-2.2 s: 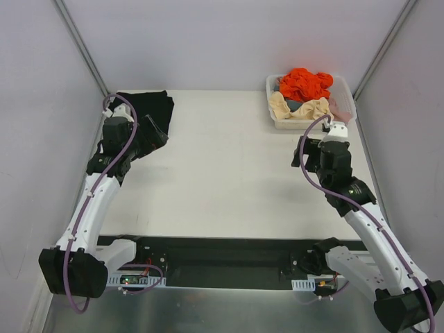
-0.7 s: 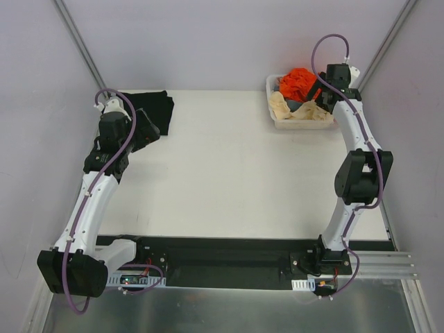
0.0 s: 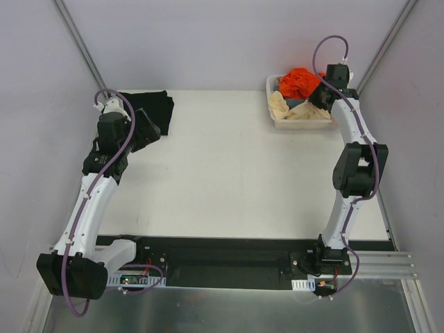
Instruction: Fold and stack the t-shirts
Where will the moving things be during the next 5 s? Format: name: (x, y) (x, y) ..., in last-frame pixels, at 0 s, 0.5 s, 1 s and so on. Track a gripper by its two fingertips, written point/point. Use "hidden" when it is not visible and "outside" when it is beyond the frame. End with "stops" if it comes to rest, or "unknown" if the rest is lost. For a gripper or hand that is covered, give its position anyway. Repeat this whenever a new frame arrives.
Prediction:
pale yellow t-shirt: (298, 109) (293, 101) (288, 92) (266, 98) (224, 140) (224, 175) (230, 176) stops
blue-grey t-shirt: (291, 101) (297, 105) (302, 110) (301, 113) (291, 115) stops
robot's left gripper: (135, 139)/(158, 128) (134, 138)/(157, 127) (134, 138)/(158, 127) (134, 137)/(157, 127) (127, 140)/(149, 126) (132, 149)/(151, 134) (163, 168)/(180, 155) (178, 179)/(181, 176) (179, 165)/(180, 165) (163, 158)/(175, 152) (178, 171)/(184, 168)
robot's right gripper: (311, 99)/(312, 100) (319, 60)/(320, 61) (319, 37)/(320, 38) (287, 29)/(288, 29) (243, 46)/(245, 45) (297, 160)/(321, 166) (281, 158)/(302, 162) (279, 159)/(300, 163) (281, 161)/(303, 165) (280, 151)/(302, 157) (281, 152)/(303, 158)

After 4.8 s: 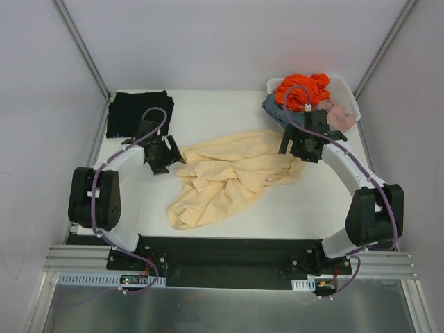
pale yellow t-shirt: (230, 176) (230, 176) (228, 176) (217, 174) (215, 174) (214, 173) (208, 146) (226, 140) (246, 137) (215, 92) (203, 113)
robot's left gripper: (169, 170)/(185, 161) (181, 167)/(181, 167) (172, 158)/(173, 157) (158, 150)/(159, 150) (155, 153)/(156, 152) (150, 144)/(151, 144) (123, 103)/(124, 102) (23, 91)/(24, 90) (46, 38)/(47, 38) (84, 12)/(85, 11) (117, 131)/(117, 130)
robot's right gripper: (280, 152)/(302, 158) (282, 152)/(304, 158) (281, 148)/(303, 155) (278, 163)/(297, 166) (272, 171)/(284, 172) (278, 160)/(278, 160) (295, 108)/(295, 108) (340, 71)/(340, 71) (337, 33)/(337, 33) (286, 14)/(286, 14) (300, 98)/(301, 98)

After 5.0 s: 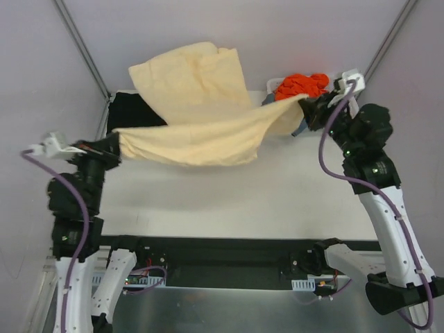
pale yellow t-shirt: (203, 113) (211, 144) (215, 157) (217, 154) (241, 160) (245, 161) (248, 164) (258, 170) (269, 176) stops
robot's left gripper: (117, 131)/(118, 131) (160, 187)/(174, 176) (153, 179)/(170, 163) (142, 190)/(159, 172) (139, 189)/(156, 171) (141, 190)/(158, 172) (142, 189)/(159, 171) (145, 190)/(161, 173) (158, 195)/(175, 179) (192, 202)/(205, 197) (210, 209)/(211, 209)
robot's right gripper: (300, 99)/(301, 98) (293, 162)/(317, 163) (217, 199)/(235, 188) (215, 204)/(233, 197) (273, 191)/(294, 196) (251, 182)/(273, 177) (219, 187)/(236, 182) (251, 190)/(271, 191) (272, 182)/(293, 183) (278, 185)/(300, 185) (284, 187)/(307, 188)

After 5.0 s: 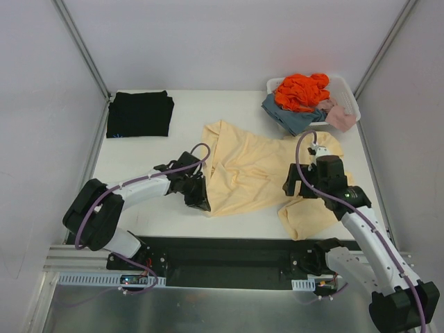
pale yellow t-shirt: (271, 176) (269, 176) (255, 172) (238, 164) (240, 163) (242, 163) (242, 162) (242, 162) (242, 162) (242, 162) (243, 155)
robot's left gripper: (210, 209)/(211, 209) (192, 197)/(193, 196) (162, 180)/(162, 180) (156, 176)/(157, 175) (185, 154)/(185, 153) (175, 162)/(188, 156) (179, 162)/(179, 162) (166, 161)/(167, 161) (164, 163)/(164, 163) (163, 163)/(163, 163) (158, 149)/(158, 149)
robot's right gripper: (284, 187)/(307, 188) (285, 195)/(309, 199) (275, 182)/(297, 186) (250, 152)/(271, 152) (271, 168)/(294, 166) (277, 189)/(301, 189) (278, 194)/(302, 194) (270, 221)/(294, 221) (275, 220)/(295, 222) (282, 220)/(288, 220) (300, 187)/(300, 187)

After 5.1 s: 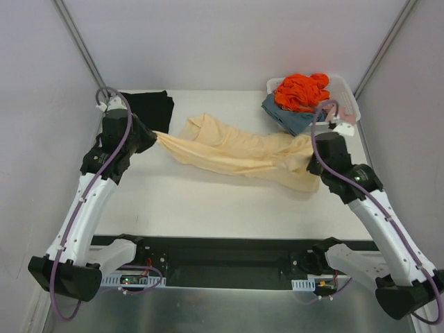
pale yellow t-shirt: (243, 153) (244, 138) (238, 161) (238, 178) (239, 174) (249, 182) (251, 184) (251, 184) (251, 184) (247, 178) (245, 175)
robot's left gripper: (154, 134)/(154, 134) (107, 97)/(108, 96) (18, 104)/(19, 104) (73, 56)/(75, 55) (136, 124)/(159, 118) (139, 178)/(161, 163) (158, 220)/(166, 211) (163, 219)/(167, 215) (163, 204)/(163, 204) (146, 180)/(146, 180) (142, 159)/(143, 158)
robot's right gripper: (315, 161)/(315, 161) (394, 97)/(394, 97) outside (398, 31)/(399, 31) (290, 115)/(312, 107) (284, 152)/(308, 154) (282, 176)/(305, 179) (283, 176)/(306, 179) (286, 189)/(310, 192) (299, 202)/(324, 208) (293, 218)/(317, 227)

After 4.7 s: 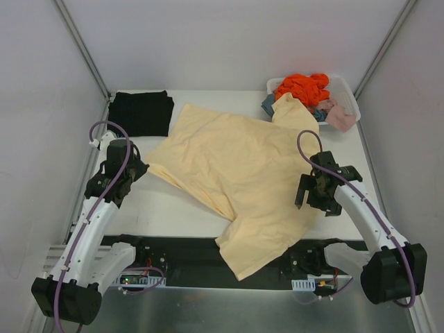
pale yellow t-shirt: (245, 175) (246, 175) (246, 175) (246, 174) (245, 171) (244, 163) (243, 153) (244, 154) (244, 154) (244, 154) (245, 146)
robot's left gripper: (141, 164)/(142, 164) (146, 158)/(146, 157) (149, 164)/(149, 163) (151, 163)/(152, 163) (153, 162)/(153, 162) (154, 162)/(154, 162) (157, 165)/(158, 165) (161, 169)/(162, 169) (162, 170)/(162, 169) (162, 170)/(162, 169) (155, 157)/(155, 157)
robot's right gripper: (300, 207)/(326, 214) (293, 217)/(312, 225) (291, 175)/(303, 179) (293, 177)/(309, 180) (291, 215)/(301, 217) (295, 178)/(295, 178) (290, 168)/(306, 169) (280, 219)/(299, 221) (282, 227)/(294, 227) (291, 225)/(294, 226) (301, 179)/(301, 179)

